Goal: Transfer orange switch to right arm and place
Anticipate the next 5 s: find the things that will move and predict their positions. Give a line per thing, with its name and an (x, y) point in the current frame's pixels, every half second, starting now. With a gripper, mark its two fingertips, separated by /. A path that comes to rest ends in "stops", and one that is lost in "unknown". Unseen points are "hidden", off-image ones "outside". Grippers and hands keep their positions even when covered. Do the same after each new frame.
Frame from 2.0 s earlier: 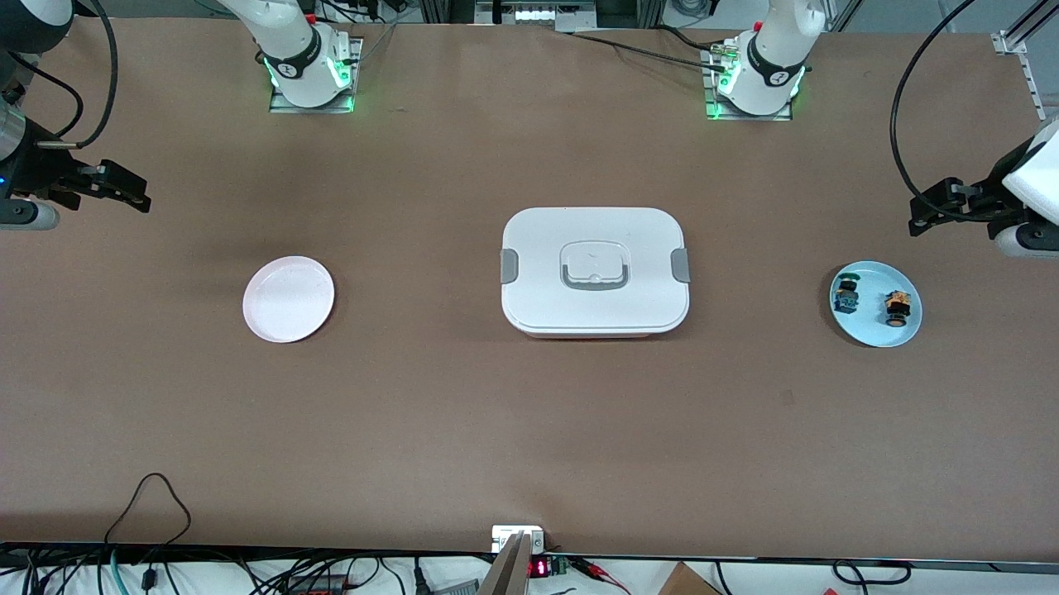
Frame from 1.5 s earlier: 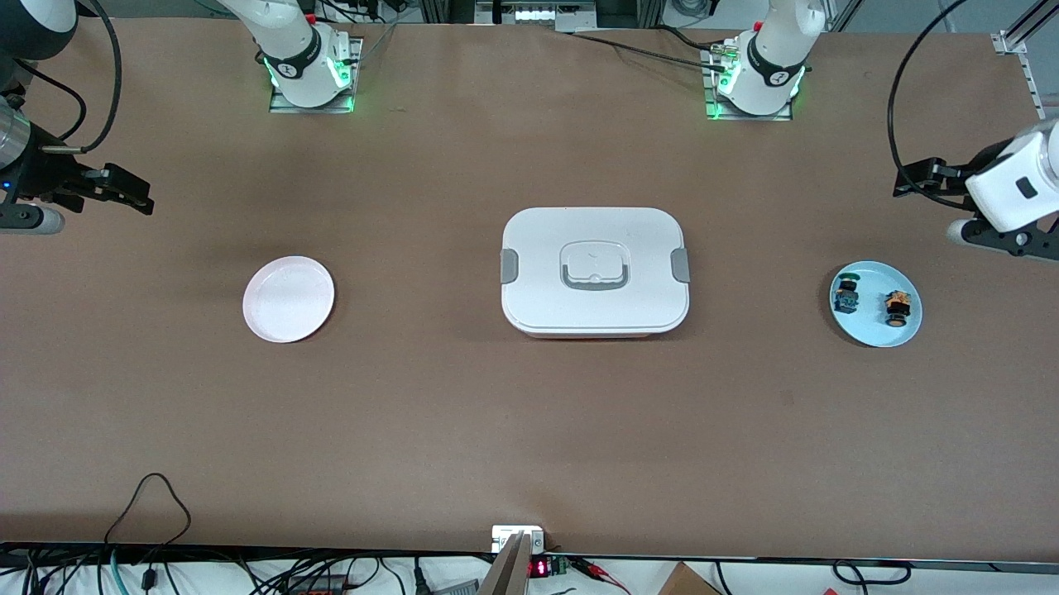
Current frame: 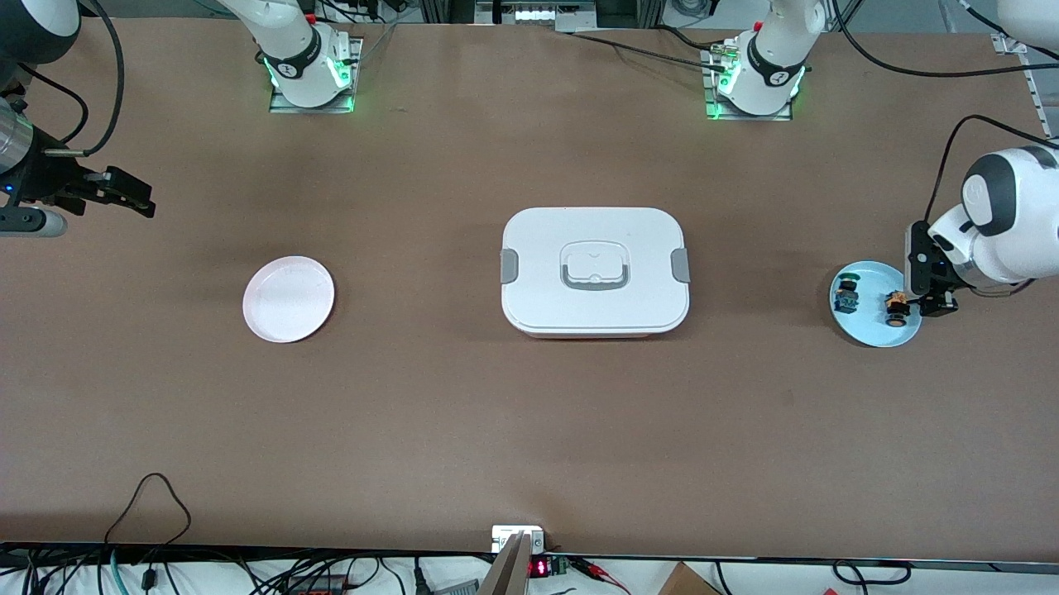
orange and black switch: (898, 309) (898, 309) (898, 309) (898, 309) (898, 309) (898, 309) (898, 309) (898, 309) (900, 307) (908, 297) (869, 277)
robot's left gripper: (912, 258)/(912, 303) (915, 271)/(909, 312) (908, 280)/(902, 320) (906, 284)/(900, 324) (908, 289)/(902, 329) (904, 292)/(898, 332) (901, 295)/(897, 334) (900, 302)/(896, 331) (902, 302)/(898, 332) (914, 282)/(908, 315) (874, 258)/(867, 296)

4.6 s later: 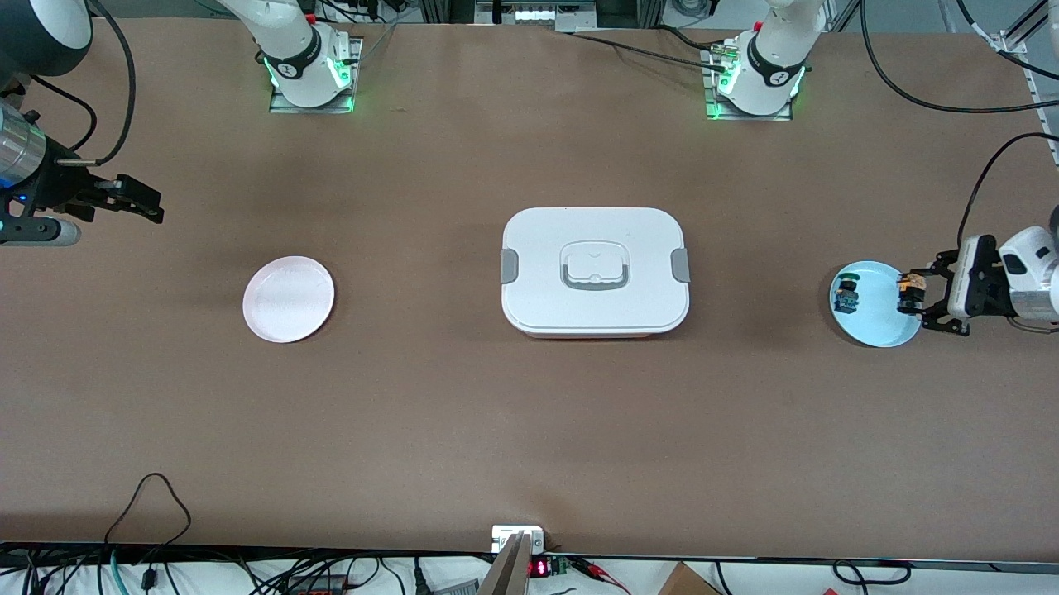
orange and black switch: (910, 294) (854, 270) (754, 232) (663, 184) (619, 165) (580, 148) stops
robot's left gripper: (913, 276)/(906, 310) (857, 246)/(848, 285) (766, 210)/(749, 249) (672, 165)/(659, 211) (588, 122)/(579, 172) stops
robot's right gripper: (95, 216)/(158, 217) (98, 218)/(160, 220) (137, 220)/(191, 217) (210, 209)/(246, 195) (298, 210)/(306, 193) (387, 191)/(390, 172) (468, 191)/(464, 181) (546, 171)/(548, 166) (562, 153)/(565, 148) (570, 153)/(575, 147) (576, 147)/(583, 139)

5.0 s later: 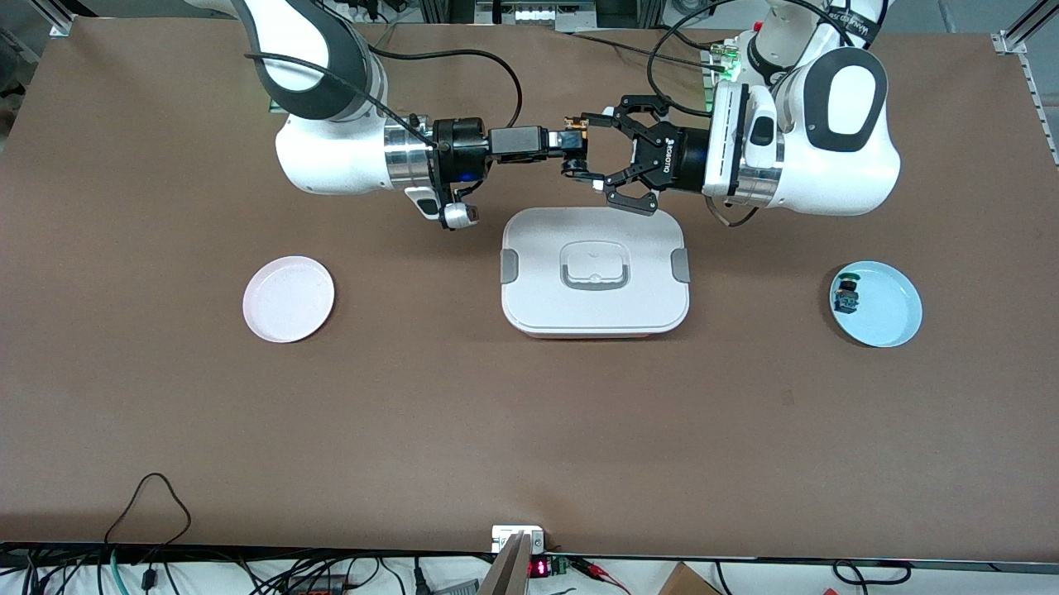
orange and black switch: (574, 145) (574, 145) (574, 145) (574, 145) (563, 151) (497, 182) (430, 212) (356, 227) (283, 241) (264, 262) (265, 279)
robot's left gripper: (579, 122)/(572, 172) (580, 122)/(573, 173) (579, 121)/(572, 172) (596, 125)/(589, 195) (678, 173)/(680, 245) (776, 172)/(771, 239) (788, 209)/(784, 276) (843, 219)/(855, 285) (869, 195)/(892, 259) (909, 185)/(965, 230) (895, 196)/(961, 218)
robot's right gripper: (577, 147)/(583, 139) (584, 145)/(589, 139) (586, 142)/(589, 137) (587, 142)/(590, 136) (583, 146)/(587, 140) (542, 171)/(541, 166) (441, 209)/(440, 203) (368, 232)/(376, 224) (278, 242)/(292, 231) (247, 277)/(259, 260) (254, 295)/(263, 277)

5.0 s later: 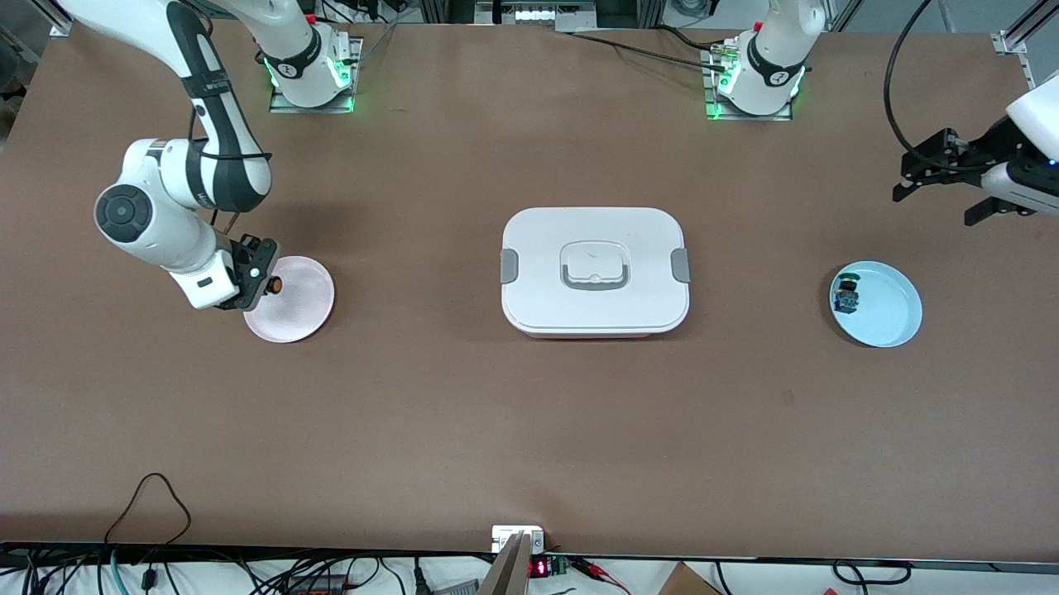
orange and black switch: (265, 279) (279, 288) stops
robot's left gripper: (895, 196)/(961, 218) (896, 193)/(961, 191) (908, 196)/(977, 200) (880, 202)/(948, 209) (893, 205)/(960, 211) (889, 206)/(956, 211) (905, 204)/(971, 207) (901, 203)/(967, 207) stops
robot's right gripper: (254, 295)/(263, 277) (269, 303)/(276, 285) (275, 305)/(281, 288) (278, 305)/(284, 285) (268, 313)/(281, 274) (239, 312)/(258, 268) (188, 294)/(230, 254) (190, 248)/(246, 236) (106, 227)/(171, 226) (54, 230)/(121, 234) (60, 223)/(125, 226)

